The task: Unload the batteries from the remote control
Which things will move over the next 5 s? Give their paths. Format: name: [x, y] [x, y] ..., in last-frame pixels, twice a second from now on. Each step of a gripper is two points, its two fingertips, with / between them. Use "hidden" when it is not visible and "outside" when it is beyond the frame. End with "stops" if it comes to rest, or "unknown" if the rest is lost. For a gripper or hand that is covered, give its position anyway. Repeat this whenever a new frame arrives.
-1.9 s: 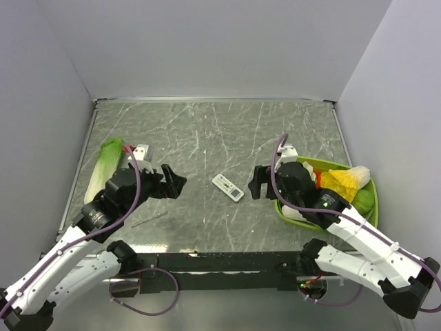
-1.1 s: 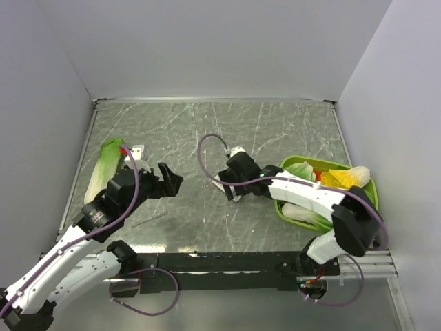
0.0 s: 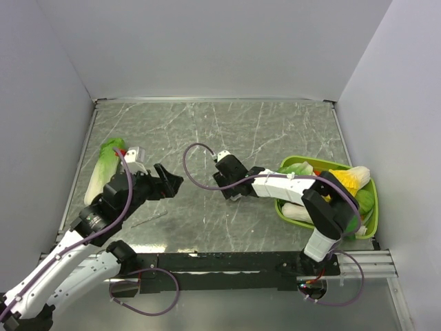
white and grey remote control: [228, 188] [226, 190] hidden hidden hidden [226, 189] [229, 190] [223, 195] [225, 191] stops
robot's left gripper: [162, 179]/[182, 177] [175, 192]/[193, 188] [156, 183]/[174, 174] [154, 185]/[171, 175] [164, 191]/[178, 182] [165, 189]/[180, 181] [166, 189]/[180, 181] [167, 190]/[181, 182] [166, 190]/[181, 182] [163, 189]/[178, 179] [167, 190]/[180, 181]
robot's right gripper: [225, 192]/[234, 187] [219, 197]/[230, 192] [221, 200]/[231, 190] [225, 193]/[230, 187] [222, 193]/[227, 190] [224, 191]/[229, 190] [229, 190]/[232, 190] [221, 195]/[225, 194] [220, 191]/[235, 182] [217, 192]/[231, 179] [218, 195]/[229, 184]

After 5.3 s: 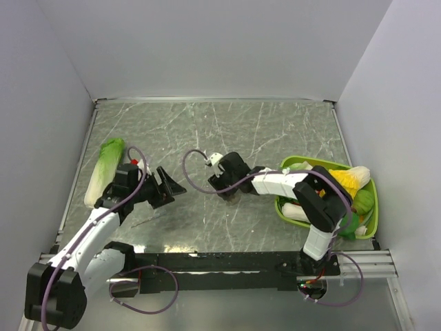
white and grey remote control: [225, 191] [223, 199] [219, 206] [217, 211] [217, 215] [216, 217] [216, 217] [217, 218] [217, 218] [217, 219] [213, 215]
robot's left gripper: [174, 199]/[185, 190] [187, 210]/[197, 205] [194, 210]/[200, 207] [198, 211]/[203, 209] [199, 211]/[203, 208] [200, 212]/[203, 210] [201, 212]/[204, 211] [201, 213]/[204, 211] [201, 214]/[204, 212] [203, 213]/[203, 213] [197, 210]/[197, 210]
robot's right gripper: [219, 194]/[226, 186] [218, 217]/[220, 205] [214, 215]/[213, 202] [214, 217]/[213, 204] [214, 222]/[212, 208] [214, 224]/[211, 210] [214, 223]/[211, 210] [214, 225]/[212, 211] [215, 226]/[212, 212] [216, 226]/[213, 210] [213, 218]/[215, 202]

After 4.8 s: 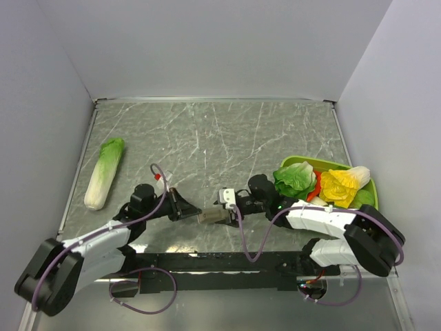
white and grey remote control: [214, 216] [210, 212] [210, 211] stops
robot's right gripper: [215, 222]/[213, 205] [205, 203]/[211, 197] [202, 211]/[210, 205] [195, 213]/[203, 207] stops

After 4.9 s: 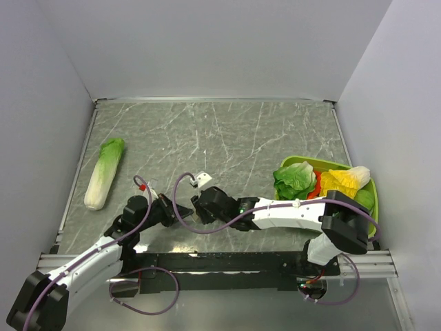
robot's left gripper: [191, 211]/[191, 211] [191, 211]/[192, 211] [191, 211]/[192, 211] [192, 211]/[192, 211] [193, 212]/[193, 212] [195, 213]/[195, 213] [195, 214]/[195, 214] [196, 215]/[196, 215] stops

